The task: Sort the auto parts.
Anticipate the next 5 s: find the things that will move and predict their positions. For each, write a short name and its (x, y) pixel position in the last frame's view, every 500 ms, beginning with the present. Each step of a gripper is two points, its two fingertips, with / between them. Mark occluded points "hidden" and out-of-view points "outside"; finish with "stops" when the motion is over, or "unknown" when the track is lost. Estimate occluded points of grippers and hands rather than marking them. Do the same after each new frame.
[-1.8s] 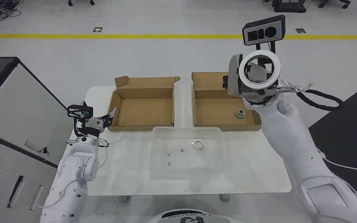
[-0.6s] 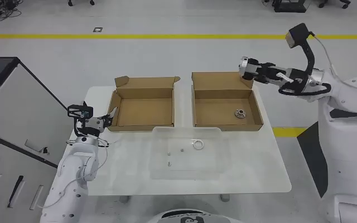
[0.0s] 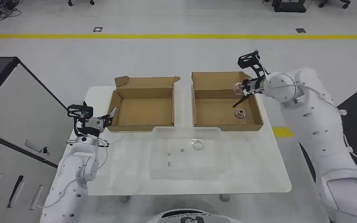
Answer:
silver metal ring: (239, 89) (236, 101) (233, 107) (231, 110) (230, 112) (229, 112) (230, 111) (230, 111) hidden hidden (230, 111)
robot's right gripper: (243, 89)/(244, 89) (241, 103)/(241, 103) (238, 109)/(239, 109) (237, 112)/(237, 112) (235, 114)/(236, 114) (230, 114)/(241, 113) (221, 106)/(247, 102) (214, 106)/(240, 96) (201, 134)/(223, 114) (200, 139)/(221, 118) (196, 161)/(204, 127)

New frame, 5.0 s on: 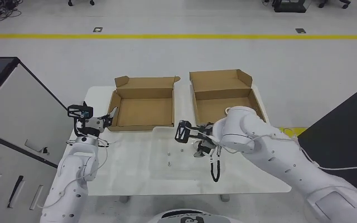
silver metal ring: (198, 144) (198, 144) (198, 144) (198, 144) (198, 144) (198, 144) hidden hidden hidden hidden (195, 153)
robot's right gripper: (196, 161)/(204, 127) (197, 162)/(201, 128) (198, 165)/(195, 131) (201, 165)/(198, 137) (201, 160)/(199, 145) (201, 156)/(199, 144) (200, 151)/(199, 143) (200, 147)/(199, 143) (199, 148)/(198, 142) (196, 154)/(195, 145) (195, 158)/(194, 144)

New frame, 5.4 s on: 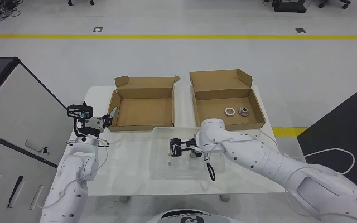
silver metal ring: (194, 153) (194, 153) (194, 153) (194, 153) (194, 151) (196, 150) (203, 137) (210, 131) (211, 133) (211, 135) (261, 108)
robot's right gripper: (194, 156)/(194, 143) (194, 157)/(194, 145) (194, 157)/(194, 145) (194, 151)/(194, 151) (194, 146)/(194, 146) (197, 145)/(197, 145) (199, 134)/(199, 134) (210, 129)/(210, 129) (204, 129)/(203, 128) (202, 131)/(201, 131) (245, 106)/(244, 106)

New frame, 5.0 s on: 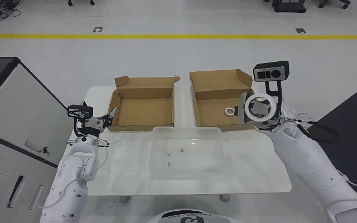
silver metal ring: (261, 108) (272, 114) (269, 109) (275, 105) (281, 100) (286, 95) (270, 96) (258, 94) (251, 88) (244, 81) (241, 85)
robot's right gripper: (245, 106)/(244, 106) (255, 116)/(254, 116) (251, 113)/(250, 114) (261, 101)/(260, 101) (222, 109)/(221, 110) (269, 101)/(268, 101) (233, 104)/(232, 104) (251, 101)/(251, 101) (251, 101)/(250, 101) (231, 86)/(231, 86) (238, 93)/(238, 93)

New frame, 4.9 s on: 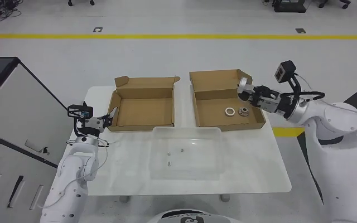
silver metal ring: (242, 85) (234, 86) (218, 98) (213, 108) (212, 113) stops
robot's left gripper: (83, 104)/(119, 108) (84, 104)/(119, 108) (84, 104)/(119, 108) (83, 104)/(119, 108) (84, 104)/(119, 108) (83, 104)/(119, 108) (83, 104)/(119, 108) (84, 104)/(119, 108) (83, 104)/(119, 108) (83, 104)/(119, 108) (96, 99)/(131, 110)
robot's right gripper: (237, 90)/(237, 91) (236, 89)/(237, 89) (221, 101)/(222, 101) (218, 110)/(218, 110) (216, 115)/(216, 115) (213, 116)/(219, 116) (204, 105)/(228, 107) (205, 95)/(227, 101) (234, 107)/(237, 117) (270, 115)/(250, 124) (270, 115)/(250, 124)

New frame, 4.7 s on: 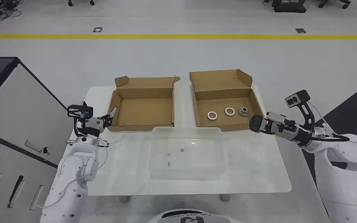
robot's left gripper: (84, 104)/(119, 108) (113, 95)/(145, 114) (139, 97)/(162, 125) (161, 114)/(174, 148) (169, 125)/(177, 159) (170, 125)/(178, 160) (171, 132)/(176, 168) (171, 135)/(173, 171) (171, 146)/(171, 170) (170, 153)/(171, 172) (170, 154)/(171, 172)

